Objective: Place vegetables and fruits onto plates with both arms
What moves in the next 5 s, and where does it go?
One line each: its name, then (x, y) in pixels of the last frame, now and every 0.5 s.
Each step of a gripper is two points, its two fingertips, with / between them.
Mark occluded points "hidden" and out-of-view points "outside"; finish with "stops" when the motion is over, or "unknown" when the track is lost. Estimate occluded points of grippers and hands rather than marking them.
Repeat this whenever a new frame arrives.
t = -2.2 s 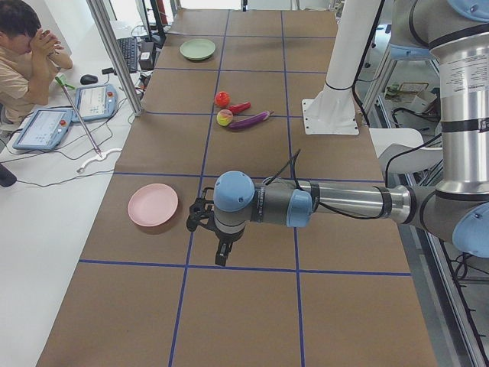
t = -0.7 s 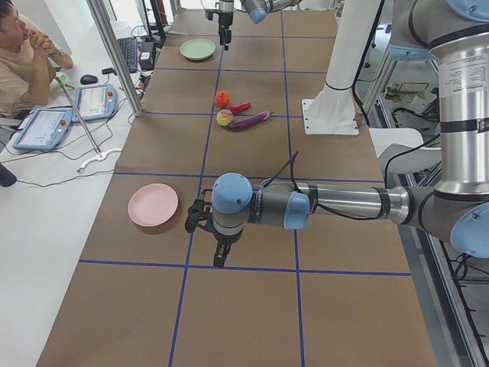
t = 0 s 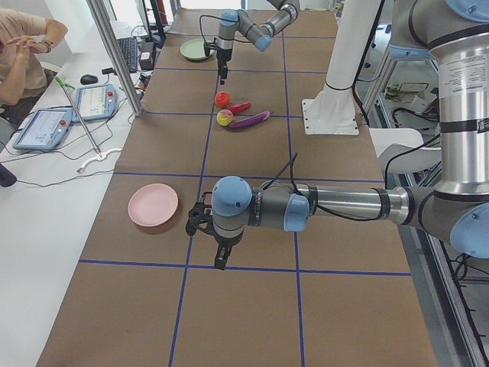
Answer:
red pomegranate: (222, 99) (222, 99) (222, 99) (221, 99) (217, 94) (206, 76) (195, 58) (195, 49) (199, 46) (203, 44) (206, 42)
robot's right gripper: (222, 86)/(220, 77) (221, 98)/(220, 87) (222, 103)/(220, 92) (222, 105)/(221, 95) (218, 101)/(216, 92) (204, 80)/(200, 71) (197, 62)/(192, 56) (197, 53)/(193, 47) (195, 52)/(191, 46) (195, 77)/(194, 70) (206, 107)/(207, 97)

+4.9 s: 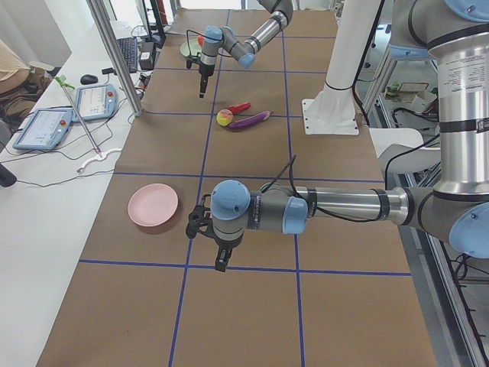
yellow-pink peach: (225, 118) (225, 118) (225, 118) (225, 118) (222, 116) (217, 106) (205, 80) (194, 53) (201, 46) stops
robot's left gripper: (223, 265)/(232, 237) (223, 265)/(232, 237) (223, 264)/(232, 237) (223, 264)/(232, 237) (224, 265)/(232, 237) (224, 264)/(232, 237) (223, 264)/(232, 236) (223, 263)/(232, 236) (222, 263)/(232, 236) (207, 250)/(220, 225) (176, 223)/(189, 200)
robot's right gripper: (202, 100)/(203, 91) (214, 115)/(216, 104) (220, 119)/(221, 107) (224, 121)/(224, 110) (225, 122)/(225, 110) (216, 114)/(217, 104) (198, 89)/(197, 80) (195, 58)/(192, 50) (204, 49)/(199, 42) (203, 45)/(200, 39) (204, 36)/(201, 30)

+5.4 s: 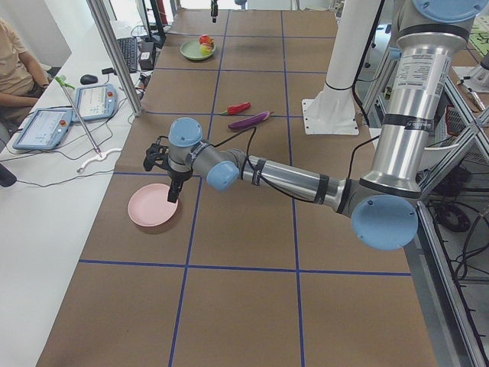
purple eggplant: (249, 121) (249, 121) (249, 121) (249, 121) (248, 121) (235, 118) (211, 140) (184, 178) (165, 206) (164, 208) (163, 210)
robot's left gripper: (174, 201)/(182, 179) (196, 168)/(203, 150) (227, 145)/(228, 130) (238, 129)/(235, 118) (238, 130)/(236, 123) (224, 125)/(223, 121) (186, 138)/(189, 134) (147, 187)/(153, 183) (142, 202)/(152, 196) (142, 184)/(156, 173) (172, 149)/(178, 136)
robot's right gripper: (215, 25)/(213, 20) (243, 12)/(242, 7) (254, 3)/outside stops

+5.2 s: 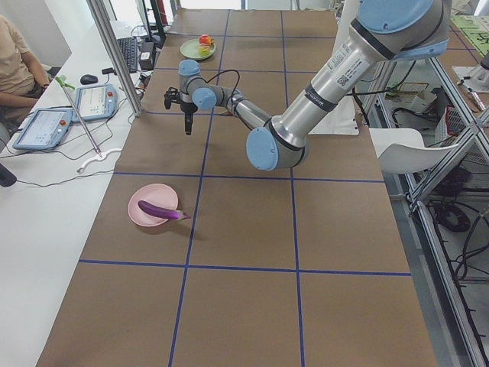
red chili pepper: (238, 109) (238, 109) (238, 109) (238, 109) (233, 106) (226, 103) (193, 123) (164, 163) (145, 191) (149, 192) (152, 193)
robot's left gripper: (188, 136)/(190, 123) (223, 117)/(219, 105) (240, 113)/(236, 104) (240, 114)/(237, 108) (239, 113)/(237, 108) (225, 106)/(224, 103) (187, 123)/(188, 120) (148, 165)/(152, 161) (139, 199)/(145, 196) (137, 200)/(152, 190) (140, 193)/(154, 180)

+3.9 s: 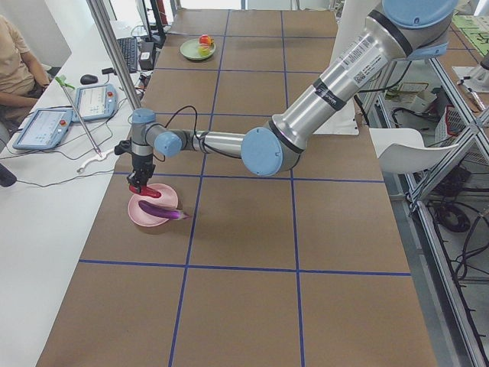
red chili pepper: (144, 191) (148, 192) (151, 193) stops
robot's left gripper: (139, 192)/(144, 188) (136, 202)/(150, 193) (140, 193)/(154, 181) (145, 193)/(157, 176) (183, 210)/(193, 189) (215, 247)/(224, 223) (237, 268)/(240, 240) (244, 267)/(244, 239) (249, 270)/(248, 242) (250, 267)/(249, 239) (250, 266)/(249, 238)

